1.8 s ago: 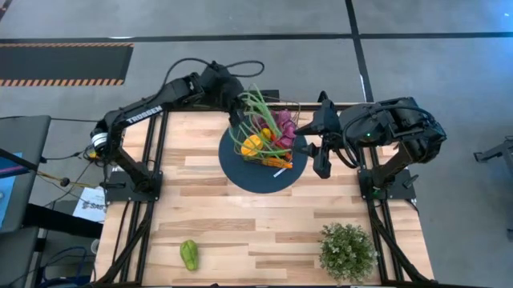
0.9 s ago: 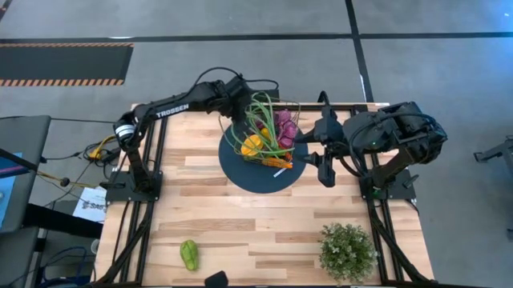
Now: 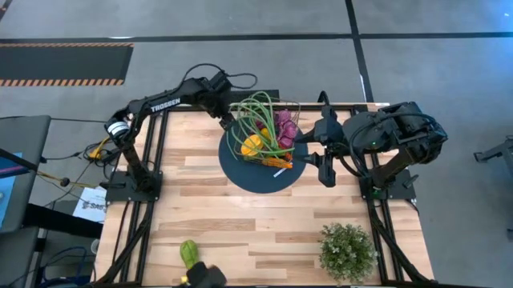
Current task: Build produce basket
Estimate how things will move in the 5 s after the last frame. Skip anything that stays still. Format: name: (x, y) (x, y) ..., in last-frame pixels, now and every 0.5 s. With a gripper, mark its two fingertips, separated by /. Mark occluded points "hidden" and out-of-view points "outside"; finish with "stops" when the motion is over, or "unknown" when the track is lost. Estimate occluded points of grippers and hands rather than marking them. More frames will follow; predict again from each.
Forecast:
robot's left gripper: (225, 115)/(231, 122) (226, 116)/(231, 122) (227, 116)/(233, 121) (226, 113)/(233, 118) (228, 112)/(235, 116) (231, 116)/(231, 117) (229, 115)/(229, 115) (235, 111)/(235, 111) (238, 94)/(238, 94) (242, 82)/(242, 82) (254, 97)/(254, 97)

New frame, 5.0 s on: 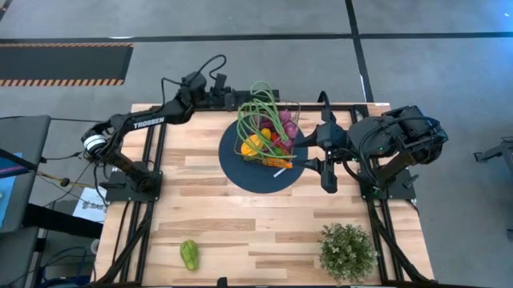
robot's left gripper: (254, 97)/(254, 97) (249, 112)/(249, 112) (245, 124)/(245, 124) (248, 123)/(250, 125) (237, 113)/(244, 120) (237, 109)/(242, 118) (224, 115)/(231, 124) (200, 134)/(208, 145) (179, 165)/(190, 174) (164, 214)/(178, 219) (172, 260)/(186, 262)
robot's right gripper: (293, 163)/(294, 146) (287, 167)/(289, 150) (285, 169)/(286, 152) (285, 169)/(286, 152) (285, 170)/(286, 152) (285, 170)/(287, 152) (285, 170)/(286, 152) (296, 159)/(300, 144) (299, 132)/(307, 120) (299, 126)/(308, 116) (298, 127)/(307, 116)

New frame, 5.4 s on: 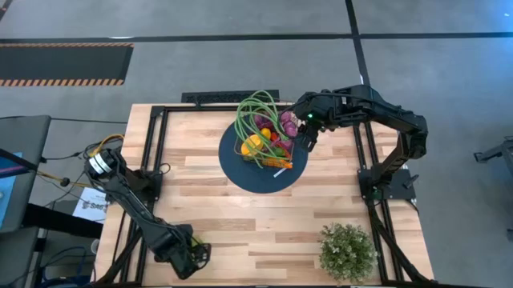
green chayote: (192, 248) (202, 233) (209, 217) (216, 175) (230, 126) (254, 124) (267, 125) (267, 129) (265, 132) (264, 135) (263, 137)
robot's left gripper: (185, 259)/(199, 259) (195, 242)/(209, 242) (199, 238)/(206, 238) (214, 184)/(220, 187) (231, 133)/(236, 138) (257, 134)/(260, 139) (260, 129)/(262, 136) (256, 129)/(262, 141) (251, 129)/(259, 145) (216, 134)/(226, 153) (199, 159)/(210, 176)
robot's right gripper: (298, 129)/(305, 117) (296, 132)/(302, 120) (295, 133)/(300, 121) (294, 133)/(301, 121) (295, 129)/(300, 122) (296, 127)/(299, 124) (296, 128)/(299, 125) (297, 132)/(300, 128) (300, 135)/(302, 130) (309, 99)/(312, 96) (298, 96)/(301, 93)

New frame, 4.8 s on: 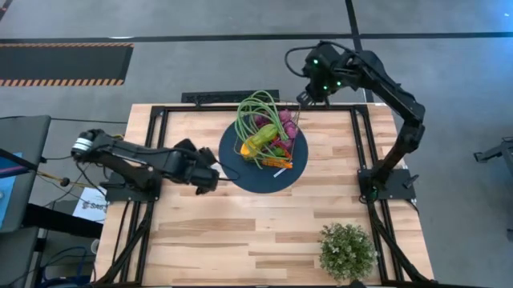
long green beans: (258, 127) (258, 127) (258, 127) (255, 127) (253, 127) (250, 127) (246, 126) (242, 145) (244, 158) (244, 162) (246, 162)
green chayote: (263, 137) (263, 137) (263, 137) (258, 137) (253, 138) (248, 138) (238, 136) (235, 161) (240, 176) (242, 181) (244, 180)
wire basket: (268, 133) (268, 133) (268, 133) (265, 133) (263, 133) (261, 134) (255, 132) (253, 156) (256, 169) stops
dark round tray: (263, 154) (263, 154) (263, 154) (260, 154) (257, 153) (254, 153) (250, 155) (244, 178) (245, 194) (247, 199) (249, 199)
yellow bell pepper: (252, 146) (252, 146) (252, 146) (247, 145) (242, 144) (237, 143) (232, 137) (227, 160) (230, 175) (231, 180) (233, 179)
small orange fruit: hidden hidden hidden hidden hidden hidden (254, 131) (249, 154) (252, 168) (254, 172) (256, 171)
orange carrot: (277, 162) (277, 162) (277, 162) (270, 164) (263, 166) (256, 167) (250, 163) (247, 188) (251, 203) (254, 207) (256, 207)
bag of red onions: (285, 130) (285, 130) (285, 130) (282, 132) (279, 134) (276, 137) (269, 137) (266, 161) (271, 175) stops
dark purple vegetable: (262, 122) (262, 122) (262, 122) (261, 122) (259, 122) (257, 122) (253, 120) (250, 142) (252, 156) stops
red chili pepper: (281, 149) (281, 149) (281, 149) (277, 152) (272, 155) (267, 158) (262, 156) (258, 180) (261, 195) (264, 199) (266, 198)
small green pepper: (277, 151) (277, 151) (277, 151) (271, 153) (265, 155) (259, 157) (248, 152) (246, 177) (252, 192) (255, 197) (257, 196)
robot's left gripper: (200, 152)/(210, 170) (197, 158)/(211, 172) (195, 156)/(213, 163) (195, 157)/(213, 162) (196, 156)/(213, 163) (197, 157)/(214, 165) (199, 157)/(215, 166) (199, 156)/(215, 166) (199, 156)/(215, 167) (199, 156)/(215, 167) (210, 169)/(217, 187)
robot's right gripper: (306, 93)/(309, 90) (291, 102)/(293, 98) (288, 105)/(292, 97) (288, 109)/(291, 101) (300, 114)/(301, 113) (295, 118)/(296, 117) (290, 120)/(291, 120) (286, 137)/(286, 137) (292, 156)/(293, 156) (286, 154)/(291, 147) (292, 132)/(297, 125)

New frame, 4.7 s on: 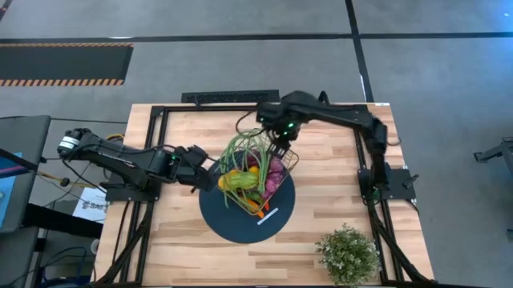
long green beans: (244, 162) (247, 162) (251, 161) (258, 162) (258, 162) (258, 162) (258, 162) (257, 163) (256, 163) (253, 162) (247, 161)
green chayote: (242, 181) (245, 179) (249, 179) (254, 183) (255, 183) (256, 183) (256, 183) (255, 184) (255, 185) (254, 183) (255, 174)
wire basket: (258, 173) (261, 171) (265, 170) (270, 171) (270, 171) (270, 171) (270, 171) (269, 171) (268, 172) (265, 170) (256, 165)
yellow bell pepper: (231, 180) (234, 179) (238, 179) stops
small orange fruit: (254, 172) (257, 171) (261, 170) (265, 172) (265, 172) (265, 172) (265, 172) (264, 172) (262, 173) (258, 172) (249, 168)
orange carrot: (254, 207) (257, 206) (261, 206) (266, 206) (266, 206) (266, 206) (266, 206) (266, 207) (266, 207) (265, 205) (265, 199)
bag of red onions: (273, 177) (275, 175) (280, 174) (286, 175) (286, 175) (286, 175) (286, 175) (285, 175) (283, 175) (281, 172) (275, 163)
red chili pepper: (264, 199) (267, 198) (271, 197) (277, 198) (277, 198) (277, 198) (277, 198) (276, 198) (276, 198) (275, 196) (272, 188)
small green pepper: (255, 197) (258, 195) (263, 195) (269, 197) (269, 197) (269, 197) (269, 197) (269, 197) (268, 197) (267, 196) (265, 189)
robot's left gripper: (201, 160)/(215, 172) (212, 172)/(215, 192) (222, 172)/(220, 192) (230, 174)/(226, 195) (234, 179)/(227, 198) (235, 179)/(230, 197) (235, 180)/(231, 198) (235, 180)/(232, 199) (234, 186)/(231, 199) (232, 193)/(231, 193) (235, 199)/(235, 199)
robot's right gripper: (283, 148)/(288, 140) (301, 125)/(306, 119) (306, 122)/(311, 116) (302, 123)/(307, 118) (301, 123)/(306, 118) stops

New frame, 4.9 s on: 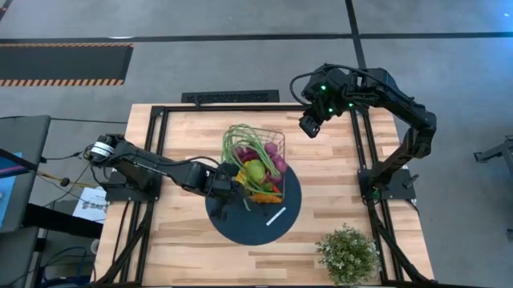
long green beans: (247, 159) (245, 169) (244, 177) (243, 177) (243, 177) (243, 177) (243, 177) (239, 175) (236, 174) (232, 172) (235, 168)
green chayote: (255, 172) (256, 180) (257, 187) (257, 186) (257, 186) (257, 186) (257, 186) (254, 186) (251, 185) (248, 180) (252, 172)
wire basket: (256, 163) (255, 173) (254, 181) (253, 181) (252, 181) (252, 181) (252, 181) (249, 180) (246, 178) (242, 175) (246, 168)
dark round tray: (253, 201) (254, 201) (254, 202) (254, 202) (254, 202) (254, 202) (254, 202) (253, 201) (252, 199) (251, 194) (256, 185)
yellow bell pepper: (243, 176) (239, 188) (237, 197) (237, 197) (236, 198) (236, 199) (236, 199) (231, 197) (229, 196) (230, 197) (242, 194)
small orange fruit: (249, 166) (249, 174) (249, 181) (249, 181) (249, 181) (249, 181) (249, 181) (246, 180) (244, 179) (239, 176) (241, 172)
orange carrot: (265, 198) (264, 207) (264, 214) (265, 213) (265, 213) (265, 213) (265, 213) (260, 213) (257, 211) (261, 204) (272, 190)
bag of red onions: (275, 162) (274, 170) (274, 176) (273, 175) (273, 175) (273, 175) (273, 175) (269, 175) (266, 174) (261, 167) (260, 155)
dark purple vegetable: (247, 154) (246, 163) (245, 170) (245, 170) (244, 170) (244, 170) (244, 170) (242, 168) (240, 167) (233, 166) (233, 164)
red chili pepper: (273, 186) (272, 195) (272, 202) (273, 200) (273, 200) (273, 200) (273, 200) (269, 200) (266, 199) (266, 190) (271, 175)
small green pepper: (265, 187) (265, 196) (265, 203) (265, 202) (265, 202) (265, 202) (265, 202) (261, 202) (257, 200) (259, 192) (266, 180)
robot's left gripper: (236, 196)/(236, 196) (231, 214)/(231, 214) (231, 216)/(231, 216) (233, 211)/(231, 216) (230, 198)/(228, 210) (200, 170)/(204, 181) (199, 166)/(202, 176) (195, 163)/(198, 174) (194, 163)/(197, 173) (193, 165)/(197, 175) (192, 168)/(196, 178)
robot's right gripper: (298, 121)/(303, 115) (298, 121)/(303, 116) (297, 127)/(301, 121) (297, 128)/(301, 122) (297, 128)/(301, 122) (302, 155)/(304, 150) (293, 211)/(293, 211) (289, 218)/(289, 218) (293, 217)/(293, 217) (295, 194)/(295, 194) (297, 170)/(297, 170)

